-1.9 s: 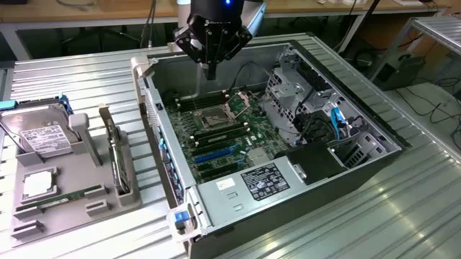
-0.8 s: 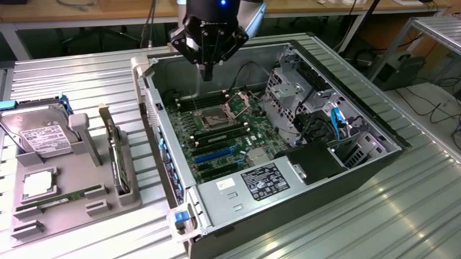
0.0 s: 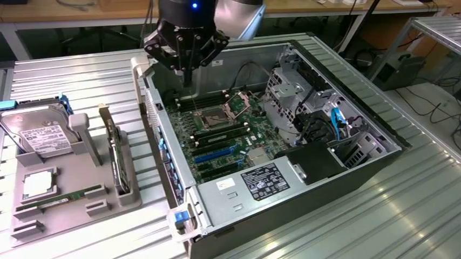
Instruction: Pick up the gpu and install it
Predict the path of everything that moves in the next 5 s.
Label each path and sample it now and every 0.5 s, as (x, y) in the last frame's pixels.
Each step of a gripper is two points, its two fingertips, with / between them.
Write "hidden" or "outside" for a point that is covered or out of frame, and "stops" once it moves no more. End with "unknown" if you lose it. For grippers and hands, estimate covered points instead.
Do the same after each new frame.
black two-finger gripper: (185, 86)/(189, 86) (171, 92)/(175, 91) (153, 97)/(158, 97) (138, 103)/(143, 102) (123, 109)/(129, 108) (112, 115)/(118, 114) (105, 119)/(111, 119) (104, 120)/(109, 119) (103, 120)/(110, 119) (102, 120)/(112, 119) (97, 123)/(117, 120)

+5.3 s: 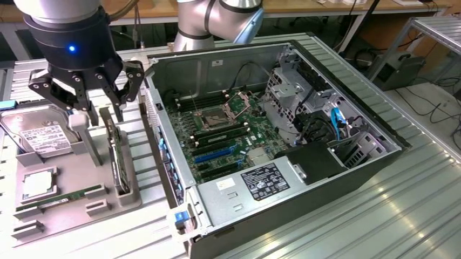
black two-finger gripper: (95, 125)/(120, 121) (96, 130)/(121, 125) (96, 134)/(121, 130) (96, 139)/(121, 135) (96, 145)/(120, 141) (97, 149)/(120, 144) (98, 152)/(121, 148) (99, 156)/(122, 151) (100, 159)/(123, 155) (101, 162)/(123, 157) (101, 163)/(123, 159)

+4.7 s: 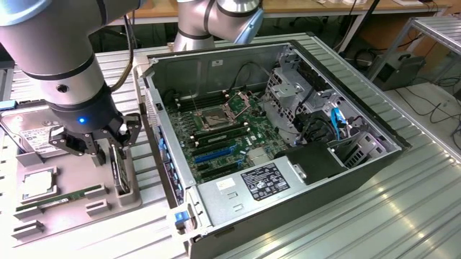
black two-finger gripper: (101, 163)/(123, 158) (101, 164)/(124, 160) (102, 165)/(124, 161) (106, 165)/(122, 162) (108, 165)/(121, 163) (109, 165)/(120, 163) (110, 165)/(121, 163) (111, 165)/(122, 162) (112, 165)/(123, 162) (113, 164)/(124, 161) (112, 160)/(123, 157)

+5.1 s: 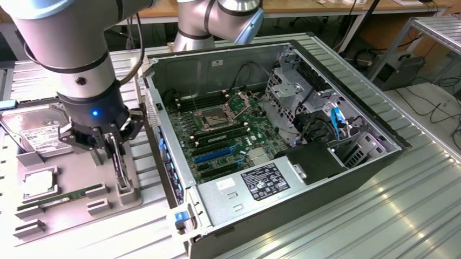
graphics card: (116, 146) (113, 140) (110, 134) (107, 127) (103, 118) (105, 109) (112, 98) (128, 94) (147, 91) (165, 88) (180, 87)
black two-finger gripper: (111, 158)/(122, 155) (107, 152)/(120, 149) (104, 146)/(117, 143) (101, 140)/(115, 137) (97, 132)/(113, 129) (98, 124)/(114, 121) (105, 112)/(120, 109) (120, 105)/(136, 102) (139, 98)/(153, 96) (157, 92)/(171, 90) (173, 90)/(186, 88)

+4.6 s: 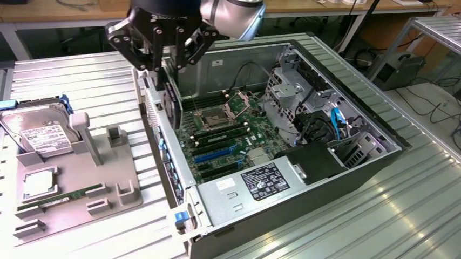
graphics card: (169, 87) (183, 87) (197, 87) (211, 86) (224, 87) (236, 89) (245, 91) stops
black two-finger gripper: (161, 91)/(174, 89) (176, 90)/(189, 88) (192, 90)/(204, 87) (207, 89)/(219, 87) (222, 90)/(233, 87) (234, 93)/(243, 89) (243, 95)/(251, 92) stops

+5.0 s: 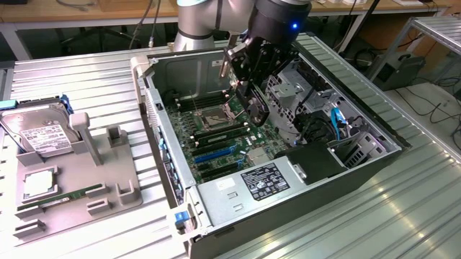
graphics card: (247, 91) (245, 91) (244, 91) (243, 92) (242, 93) (240, 95) (240, 96) (239, 97) stops
black two-finger gripper: (245, 96)/(254, 92) (245, 97)/(253, 93) (245, 98)/(252, 93) (245, 100)/(251, 94) (245, 101)/(251, 95) (245, 103)/(251, 96) (246, 104)/(251, 97) (247, 105)/(251, 98) stops

